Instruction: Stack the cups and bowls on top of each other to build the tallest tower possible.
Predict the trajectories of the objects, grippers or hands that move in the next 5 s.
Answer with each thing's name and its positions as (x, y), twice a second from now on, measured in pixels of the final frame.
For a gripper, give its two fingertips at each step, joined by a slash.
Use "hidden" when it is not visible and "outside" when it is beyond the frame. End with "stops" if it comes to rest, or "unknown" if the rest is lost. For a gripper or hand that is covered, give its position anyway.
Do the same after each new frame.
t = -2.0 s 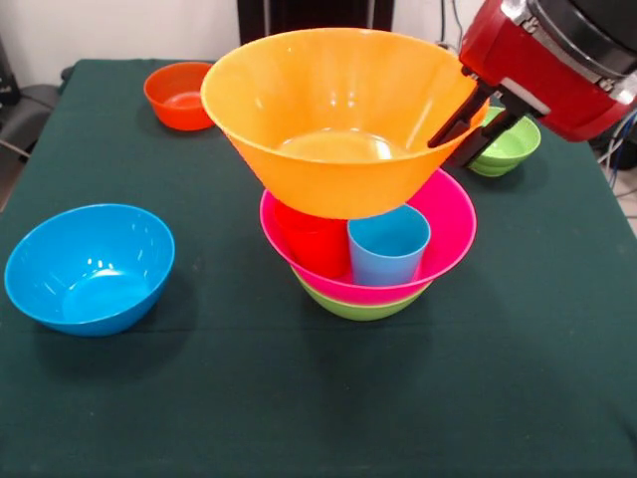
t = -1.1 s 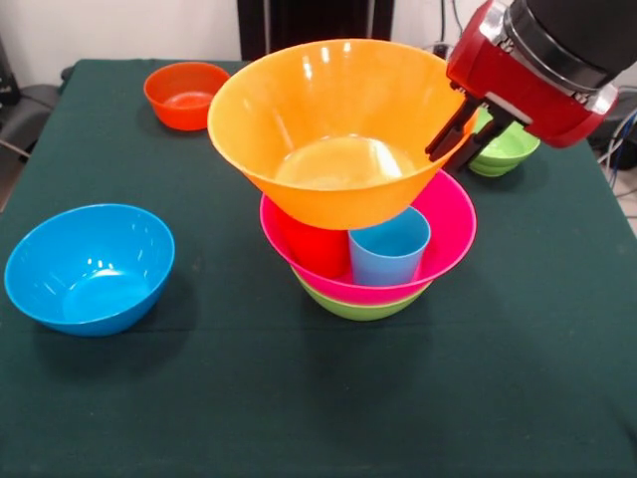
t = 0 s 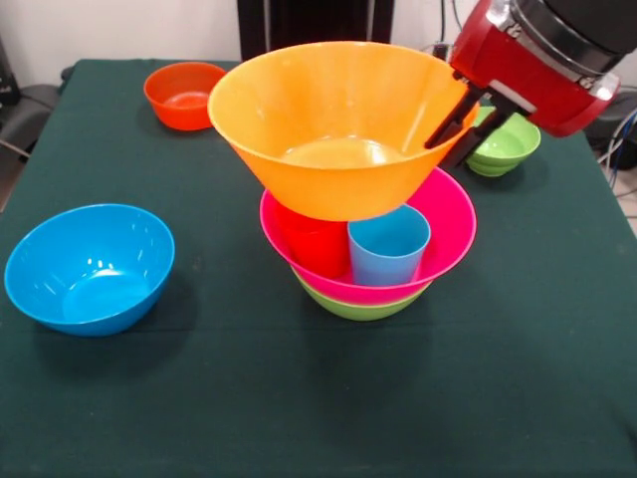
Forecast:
large orange bowl: (343, 127) (320, 125) (322, 126) (327, 131) (331, 134) (338, 138) (342, 139) (348, 126) (356, 119) (359, 116) (351, 115)
gripper: (445, 160)/(445, 160) (420, 158)/(420, 158) (423, 161)/(423, 161) (429, 165)/(429, 165) (430, 166)/(430, 166) (439, 170)/(439, 170) (442, 171)/(442, 171) (450, 156)/(450, 156) (461, 143)/(461, 143) (460, 141)/(460, 141) (449, 140)/(449, 140)

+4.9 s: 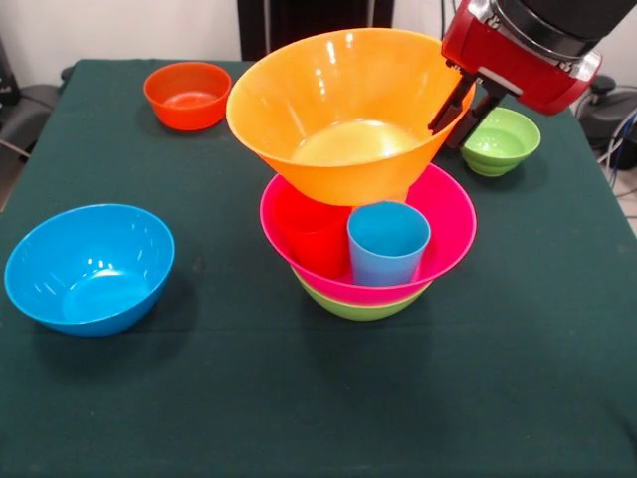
large orange bowl: (350, 115) (356, 118) (363, 123) (355, 122) (345, 120) (339, 118) (340, 118) (344, 121) (350, 126) (353, 130) (370, 131)
gripper: (449, 140)/(449, 140) (454, 142)/(454, 142) (462, 145)/(462, 145) (459, 147)/(459, 147) (438, 144)/(438, 144) (435, 145)/(435, 145) (437, 145)/(437, 145) (439, 145)/(439, 145) (450, 151)/(450, 151) (454, 155)/(454, 155) (460, 159)/(460, 159)

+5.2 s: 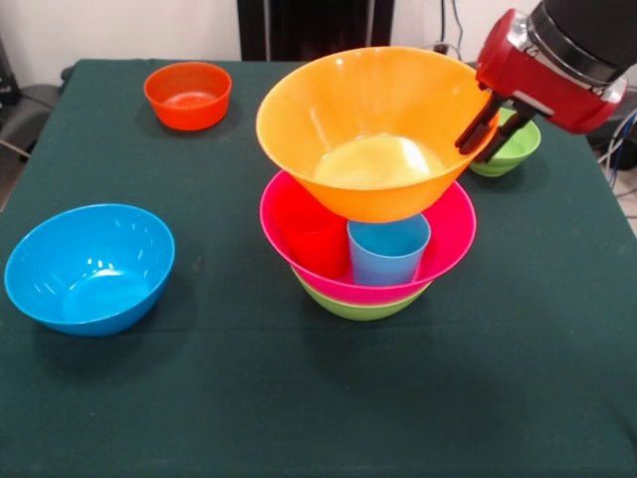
large orange bowl: (377, 131) (389, 131) (385, 133) (378, 133) (373, 136) (374, 145) (374, 145) (377, 148) stops
gripper: (477, 156)/(477, 156) (487, 155)/(487, 155) (483, 159)/(483, 159) (476, 159)/(476, 159) (476, 166)/(451, 151) (473, 171)/(433, 146) (474, 172)/(434, 147) (476, 183)/(435, 158) (500, 203)/(457, 179) (517, 198)/(474, 174) (541, 175)/(495, 149)

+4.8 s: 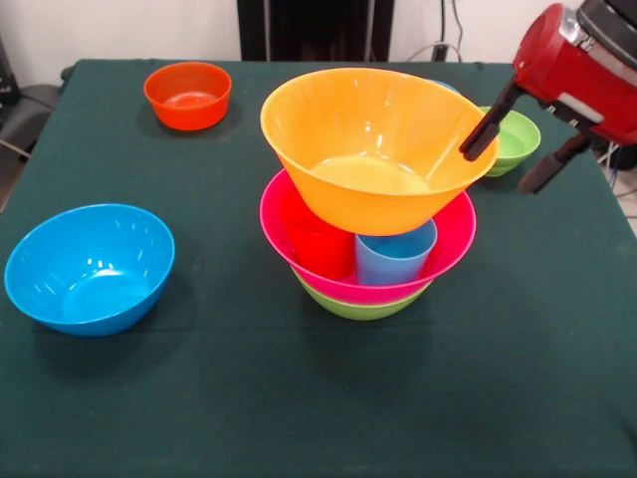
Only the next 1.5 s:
gripper: (527, 185)/(483, 160) (554, 163)/(508, 137) (567, 161)/(520, 137) (560, 159)/(515, 138)

